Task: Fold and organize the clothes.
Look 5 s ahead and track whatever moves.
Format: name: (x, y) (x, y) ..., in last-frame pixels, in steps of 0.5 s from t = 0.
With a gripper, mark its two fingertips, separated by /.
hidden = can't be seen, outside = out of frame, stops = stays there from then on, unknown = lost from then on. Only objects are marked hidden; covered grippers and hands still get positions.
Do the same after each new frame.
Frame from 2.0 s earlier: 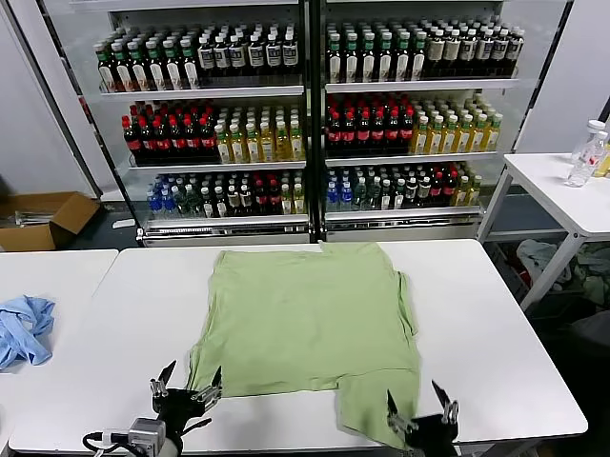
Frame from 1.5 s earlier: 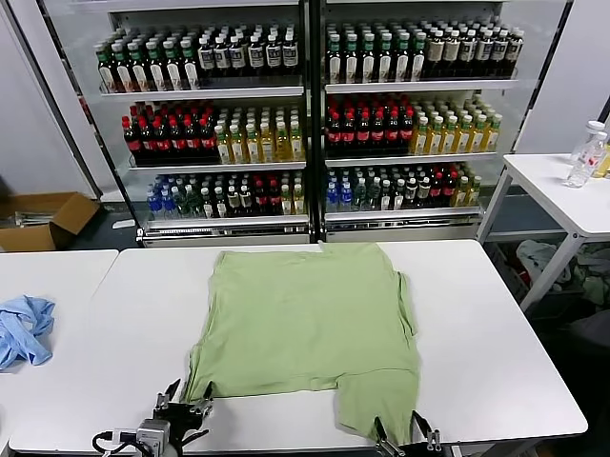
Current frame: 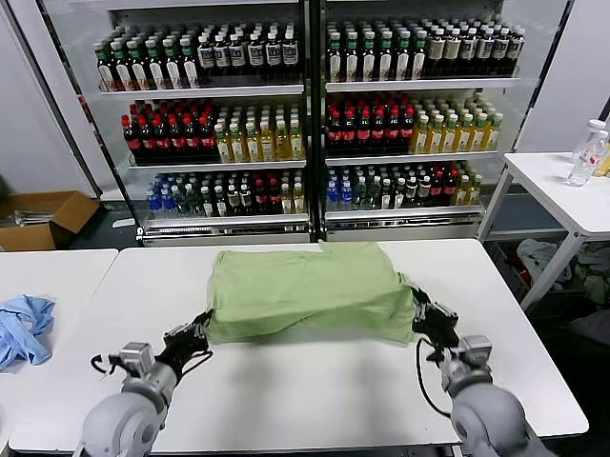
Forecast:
light green shirt: (312, 292) (311, 292) (311, 291) (311, 292) (313, 301) (321, 322) (325, 342) (325, 345) (324, 343) (322, 339) (323, 337)
robot's left gripper: (208, 310)/(210, 310) (216, 293)/(224, 293) (201, 305)/(229, 307) (207, 324)/(224, 324) (217, 333)/(219, 333) (219, 371)/(222, 371) (200, 375)/(218, 376) (188, 327)/(224, 328) (198, 305)/(230, 306) (210, 304)/(225, 304) (221, 301)/(223, 301)
robot's right gripper: (412, 276)/(410, 276) (409, 277)/(393, 282) (430, 301)/(396, 309) (412, 325)/(394, 329) (412, 335)/(410, 336) (438, 374)/(433, 376) (455, 334)/(425, 343) (426, 282)/(391, 288) (393, 264)/(363, 267) (382, 275)/(367, 276) (374, 264)/(372, 264)

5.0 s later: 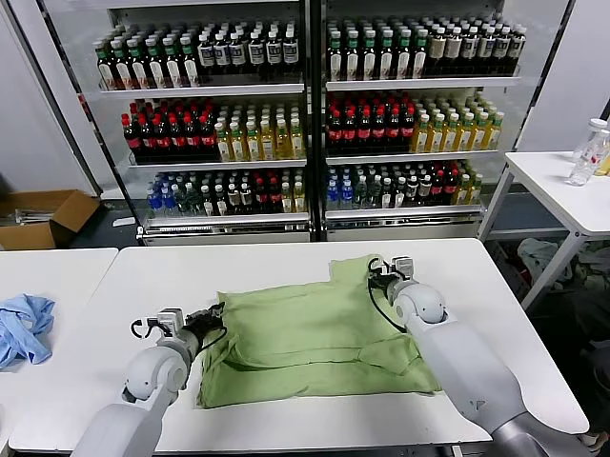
light green shirt: (323, 337) (325, 334) (325, 349) (325, 357) (325, 359) (325, 359) (248, 353) (229, 351) (252, 353) stops
robot's left gripper: (221, 302)/(223, 302) (218, 294)/(220, 294) (216, 319)/(218, 319) (205, 337)/(220, 339) (195, 356)/(230, 356) (216, 359)/(229, 358) (154, 336)/(156, 335) (141, 302)/(143, 301) (261, 317)/(263, 316) (260, 321)/(281, 318) (187, 336)/(222, 332)
robot's right gripper: (374, 266)/(371, 266) (389, 257)/(387, 257) (409, 301)/(406, 301) (425, 324)/(405, 327) (437, 337)/(398, 344) (442, 337)/(403, 344) (445, 334)/(406, 340) (446, 337)/(408, 342) stops

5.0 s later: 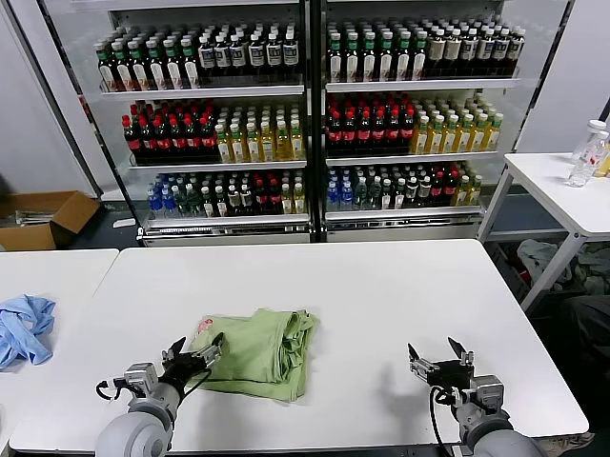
light green shirt: (254, 354) (254, 354) (260, 354) (226, 345) (204, 328) (200, 316) (255, 324) (289, 328) (298, 326) (317, 321) (329, 318)
robot's left gripper: (187, 336)/(222, 332) (185, 343)/(211, 337) (214, 342)/(219, 339) (204, 325)/(205, 324) (111, 290)/(113, 289) (236, 295)/(238, 295) (331, 301)/(341, 301) (280, 293)/(311, 291) (212, 312)/(249, 306) (205, 318)/(243, 312) (202, 317)/(242, 314)
robot's right gripper: (448, 340)/(409, 344) (450, 341)/(411, 345) (454, 342)/(415, 346) (458, 339)/(418, 343) (450, 336)/(410, 340) (456, 327)/(415, 332) (451, 317)/(411, 322) (393, 312)/(359, 313) (344, 316)/(325, 314) (373, 294)/(370, 294) (411, 287)/(387, 291)

